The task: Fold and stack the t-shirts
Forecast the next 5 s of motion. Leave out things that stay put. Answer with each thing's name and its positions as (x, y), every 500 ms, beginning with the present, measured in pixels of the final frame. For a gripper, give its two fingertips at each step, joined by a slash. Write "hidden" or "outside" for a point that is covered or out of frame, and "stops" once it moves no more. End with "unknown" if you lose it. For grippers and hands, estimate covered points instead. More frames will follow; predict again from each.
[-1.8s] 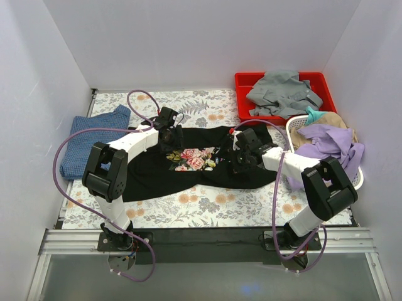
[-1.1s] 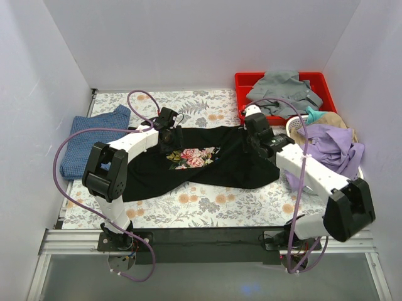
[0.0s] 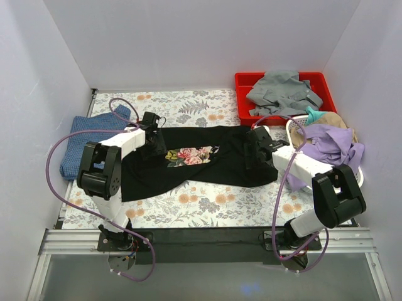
robot's left gripper: (153, 160)/(162, 157) (150, 161)/(159, 158) (148, 162)/(157, 159) (151, 151)/(163, 147) (144, 186)/(156, 177) (141, 199)/(150, 189) (140, 202)/(148, 191) (144, 198)/(147, 194) (145, 195)/(145, 195) (144, 177)/(144, 177) (136, 161)/(136, 161)
robot's right gripper: (251, 165)/(269, 164) (250, 169)/(264, 171) (268, 170)/(284, 173) (225, 147)/(241, 145) (218, 151)/(232, 148) (218, 151)/(231, 147) (220, 155)/(234, 151) (222, 155)/(236, 150) (220, 157)/(233, 153) stops

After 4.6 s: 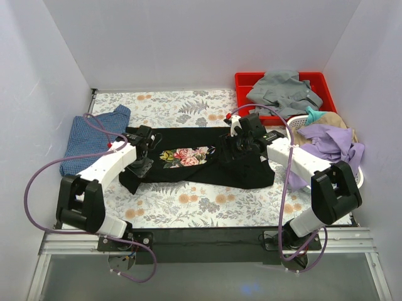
black t-shirt with floral print: (195, 158) (197, 156) (197, 156) (197, 156) (196, 158) (190, 171) (189, 180) (190, 182) (190, 182) (190, 182) (183, 178)
robot's left gripper: (143, 176)/(143, 176) (135, 161)/(135, 161) (132, 150)/(139, 146) (152, 132)/(157, 130) (161, 150)/(165, 148) (178, 186)/(182, 184) (181, 204)/(185, 203) (178, 131)/(183, 129) (198, 110)/(203, 109) (201, 130)/(205, 129) (196, 126)/(200, 125)
robot's right gripper: (219, 160)/(231, 155) (218, 160)/(231, 155) (218, 162)/(230, 158) (226, 149)/(242, 146) (223, 150)/(238, 147) (194, 136)/(208, 129) (188, 134)/(201, 125) (210, 107)/(228, 98) (223, 143)/(241, 136) (218, 144)/(236, 138) (210, 151)/(226, 145)

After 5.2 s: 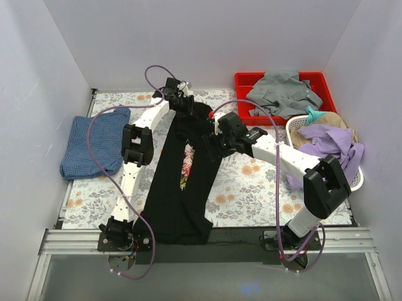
black t-shirt with floral print: (180, 176) (177, 163) (177, 163) (177, 163) (177, 163) (177, 163) (177, 163) (177, 163) (177, 163) stops
robot's left gripper: (192, 119)/(196, 118) (167, 111)/(171, 110) (168, 94)/(172, 92) (180, 162)/(184, 161) (173, 175)/(178, 174) (171, 175)/(176, 173) (170, 176)/(175, 175) (169, 176)/(174, 174) (164, 176)/(169, 174) (162, 179)/(167, 178) (163, 179)/(168, 177)
robot's right gripper: (207, 158)/(223, 150) (208, 157)/(225, 150) (198, 150)/(214, 143) (208, 204)/(220, 193) (213, 211)/(227, 204) (206, 214)/(216, 211) (203, 219)/(212, 216) (213, 210)/(213, 210) (219, 218)/(219, 218) (223, 222)/(238, 214) (230, 209)/(242, 209)

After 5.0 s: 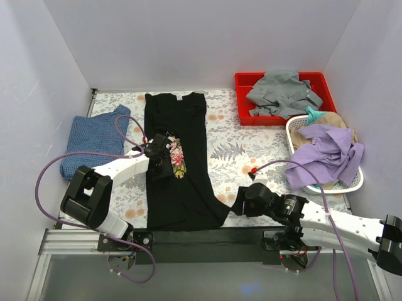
robot's left gripper: (163, 179)/(168, 177) (163, 179)/(168, 177) (163, 179)/(168, 177) (163, 179)/(168, 177) (163, 179)/(168, 177) (155, 176)/(172, 168) (148, 204)/(164, 191) (144, 221)/(161, 208) (145, 227)/(161, 216) (158, 222)/(158, 222) (158, 218)/(158, 218)
robot's right gripper: (231, 208)/(243, 208) (223, 211)/(230, 211) (226, 208)/(226, 208) (213, 216)/(213, 216) (200, 234)/(207, 225) (213, 204)/(225, 197) (219, 213)/(231, 208) (214, 217)/(225, 210) (212, 217)/(221, 212) (212, 217)/(218, 214) (211, 222)/(220, 218)

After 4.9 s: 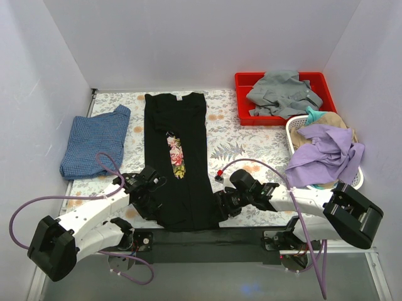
black t-shirt with floral print: (178, 164) (178, 164) (180, 164) (185, 165) (183, 158) (182, 150) (182, 143) (180, 139) stops
robot's left gripper: (158, 218)/(158, 218) (158, 218)/(158, 218) (161, 219)/(161, 219) (172, 225)/(172, 225) (171, 209)/(171, 209) (164, 187)/(164, 187) (159, 168)/(159, 168) (155, 153)/(155, 153) (145, 154)/(157, 146) (158, 164)/(170, 156) (163, 162)/(175, 155)
robot's right gripper: (211, 222)/(220, 218) (213, 225)/(213, 224) (224, 212)/(224, 212) (234, 218)/(234, 218) (220, 204)/(220, 204) (214, 172)/(214, 172) (212, 152)/(212, 152) (207, 142)/(207, 142) (207, 137)/(213, 135) (205, 143)/(211, 141) (204, 149)/(209, 148)

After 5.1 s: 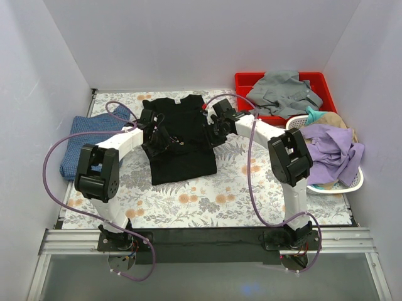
black t-shirt with floral print: (180, 139) (180, 139) (180, 139) (180, 139) (180, 139) (180, 139) (180, 139) (181, 141) (190, 154) (194, 162) (193, 150)
robot's left gripper: (162, 159)/(173, 151) (151, 147)/(163, 140) (144, 138)/(156, 130) (147, 168)/(161, 157) (146, 177)/(159, 165) (149, 187)/(161, 173) (153, 180)/(161, 171) (158, 180)/(158, 180) (164, 191)/(164, 191) (163, 188)/(163, 188) (167, 152)/(167, 152)
robot's right gripper: (204, 149)/(209, 147) (199, 132)/(204, 130) (206, 126)/(212, 124) (218, 152)/(230, 148) (217, 161)/(229, 158) (210, 164)/(220, 162) (209, 168)/(219, 166) (207, 171)/(208, 171) (219, 188)/(219, 188) (221, 200)/(221, 200) (214, 149)/(215, 149)

